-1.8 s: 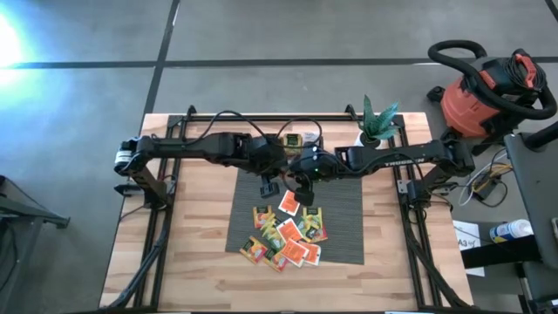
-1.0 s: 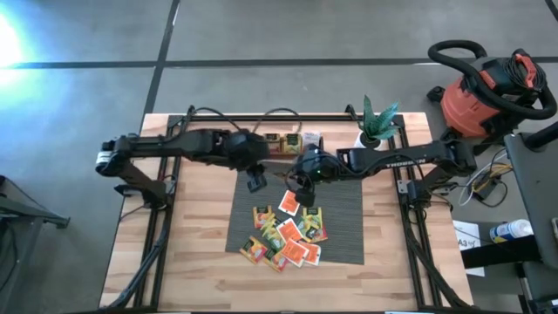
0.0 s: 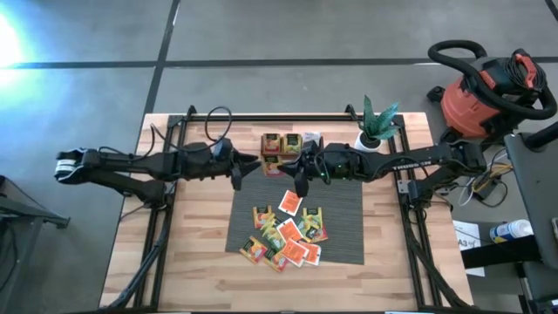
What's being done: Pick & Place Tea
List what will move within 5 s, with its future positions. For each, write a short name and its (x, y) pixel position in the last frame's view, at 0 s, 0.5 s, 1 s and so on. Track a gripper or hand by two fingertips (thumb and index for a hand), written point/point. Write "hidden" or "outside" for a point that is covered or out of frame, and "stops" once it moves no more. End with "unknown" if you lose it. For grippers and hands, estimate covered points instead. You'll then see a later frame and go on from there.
yellow and red tea packet: (272, 166) (272, 167) (273, 168) (273, 169) (279, 171) (277, 169) (277, 169) (267, 172) (263, 173) stops
robot's left gripper: (258, 158)/(261, 163) (266, 163)/(268, 167) (267, 165)/(267, 165) (266, 170)/(266, 170) (274, 173)/(274, 173) (273, 171)/(273, 171) (273, 172)/(273, 172) (259, 160)/(261, 164) (252, 168)/(255, 173) (254, 173)/(257, 177) (257, 179)/(260, 182)

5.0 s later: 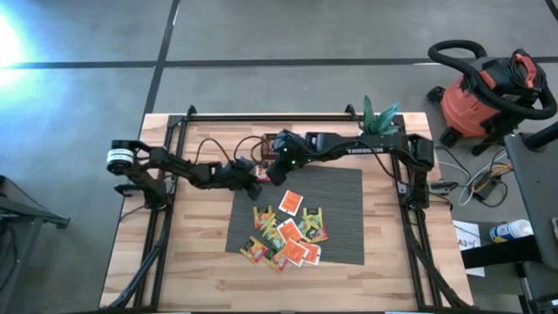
robot's left gripper: (257, 179)/(260, 182) (256, 182)/(259, 185) (253, 185)/(256, 188) (254, 185)/(258, 188) (257, 183)/(260, 186) (243, 161)/(246, 164) (244, 162)/(245, 164) (251, 160)/(251, 164) (251, 162)/(252, 167) (252, 161)/(252, 166) (255, 166)/(255, 171)
robot's right gripper: (275, 167)/(275, 167) (273, 180)/(275, 179) (265, 176)/(271, 174) (265, 174)/(270, 174) (265, 171)/(265, 171) (265, 174)/(265, 174) (263, 176)/(263, 176) (263, 173)/(263, 173) (263, 171)/(263, 171) (270, 173)/(270, 173) (266, 168)/(266, 168)

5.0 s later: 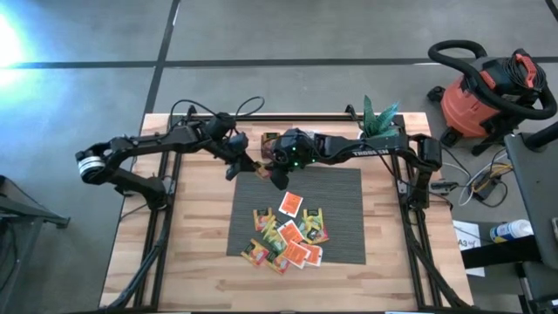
yellow and red tea packet: (262, 172) (260, 169) (268, 162) (271, 151) (274, 140) (275, 140) (276, 140) (276, 139) (274, 138) stops
human hand: outside outside outside outside (239, 312)/(235, 308) (240, 312)/(235, 311) (245, 311)/(246, 304) (248, 310)/(248, 300) outside outside outside
robot's left gripper: (255, 166)/(255, 171) (257, 165)/(257, 165) (262, 159)/(262, 159) (271, 138)/(271, 138) (266, 141)/(266, 141) (267, 141)/(267, 141) (270, 139)/(270, 139) (271, 133)/(271, 136) (272, 120)/(272, 124) (281, 153)/(282, 156) (272, 178)/(273, 182)
robot's right gripper: (266, 168)/(266, 168) (268, 162)/(268, 162) (286, 158)/(289, 153) (302, 153)/(306, 148) (305, 160)/(309, 157) (306, 160)/(308, 157) (305, 160)/(308, 157) (305, 160)/(308, 157) (305, 160)/(307, 158) (305, 165)/(307, 163) (306, 182)/(308, 179)

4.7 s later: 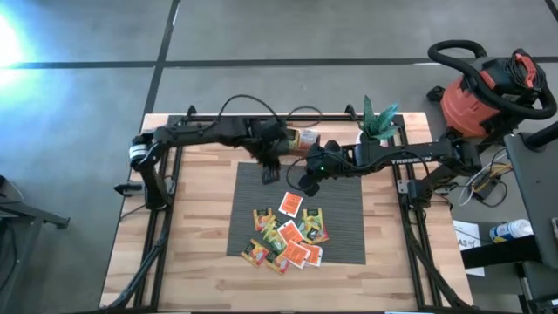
robot's left gripper: (278, 166)/(279, 170) (269, 185)/(271, 189) (272, 191)/(274, 195) (267, 188)/(268, 192) (263, 189)/(263, 193) (257, 192)/(257, 196) (279, 187)/(281, 190) (279, 186)/(282, 188) (277, 188)/(280, 191) (275, 194)/(278, 195) (278, 201)/(281, 203)
robot's right gripper: (305, 169)/(307, 167) (310, 194)/(311, 191) (316, 200)/(318, 197) (309, 197)/(311, 196) (304, 200)/(306, 200) (303, 197)/(305, 197) (313, 197)/(314, 195) (311, 190)/(312, 188) (310, 186)/(312, 183) (305, 198)/(307, 196) (300, 199)/(302, 196)

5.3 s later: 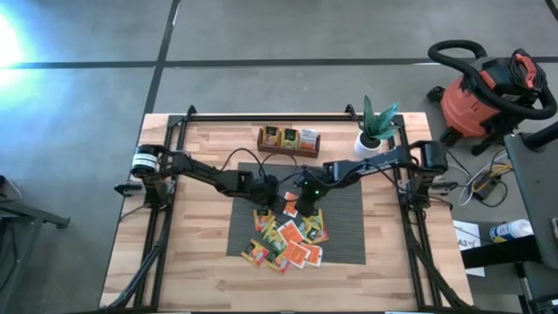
white and orange Tazo tea packet: (290, 205) (291, 205) (291, 205) (292, 204) (292, 203) (288, 189) (282, 167) (288, 169) (304, 175) (306, 175) (309, 174)
robot's left gripper: (278, 203)/(280, 205) (285, 202)/(288, 204) (279, 204)/(282, 205) (282, 211)/(285, 212) (288, 210)/(289, 210) (287, 191)/(287, 191) (273, 163)/(273, 163) (281, 163)/(281, 163) (296, 168)/(296, 168) (300, 169)/(300, 169) (303, 167)/(303, 167)
robot's right gripper: (300, 202)/(301, 200) (300, 203)/(301, 201) (300, 203)/(301, 201) (300, 203)/(301, 201) (299, 201)/(300, 199) (299, 178)/(301, 176) (325, 139)/(326, 138) (315, 155)/(315, 154) (307, 157)/(306, 156) (312, 163)/(310, 161) (312, 165)/(311, 164)

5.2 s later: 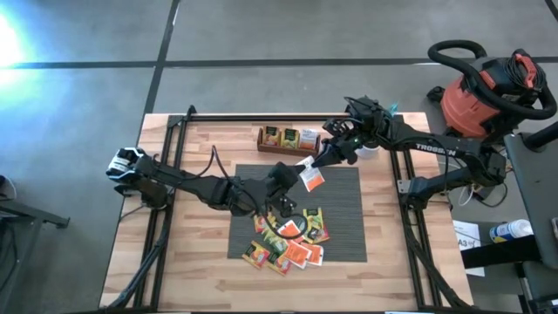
white and orange Tazo tea packet: (310, 174) (308, 173) (303, 164) (300, 153) (303, 148) (303, 149) (297, 160) (298, 159) (299, 158) stops
robot's left gripper: (303, 165)/(303, 165) (302, 163)/(302, 164) (292, 151)/(293, 157) (284, 148)/(289, 152) (278, 147)/(283, 151) (277, 150)/(280, 152) (289, 157)/(290, 160) (290, 162)/(291, 165) (287, 154)/(289, 156) stops
robot's right gripper: (312, 166)/(311, 165) (311, 164)/(311, 164) (307, 156)/(307, 156) (305, 149)/(305, 149) (308, 144)/(308, 144) (309, 144)/(309, 144) (304, 156)/(304, 156) stops

